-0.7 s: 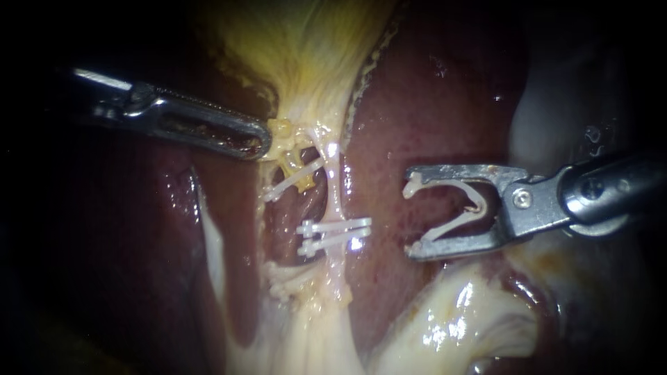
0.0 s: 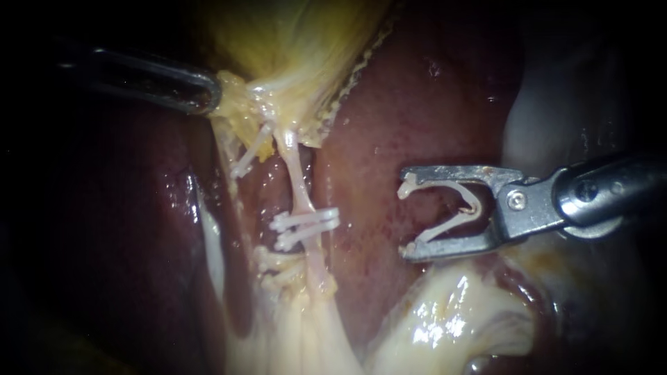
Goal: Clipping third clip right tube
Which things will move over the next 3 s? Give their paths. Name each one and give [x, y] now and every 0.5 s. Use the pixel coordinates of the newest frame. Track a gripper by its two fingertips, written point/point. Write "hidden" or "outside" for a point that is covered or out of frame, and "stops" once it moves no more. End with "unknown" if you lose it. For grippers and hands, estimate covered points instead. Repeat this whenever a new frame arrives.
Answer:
white surgical clip: [442, 213] [390, 199] [349, 184] [322, 168] [295, 152] stops
right gripper: [400, 173]/[402, 254] [357, 167]/[348, 233] [319, 159]/[305, 212] [289, 149]/[279, 192] [260, 139]/[253, 172] [254, 148]/[251, 168] [250, 153]/[249, 166]

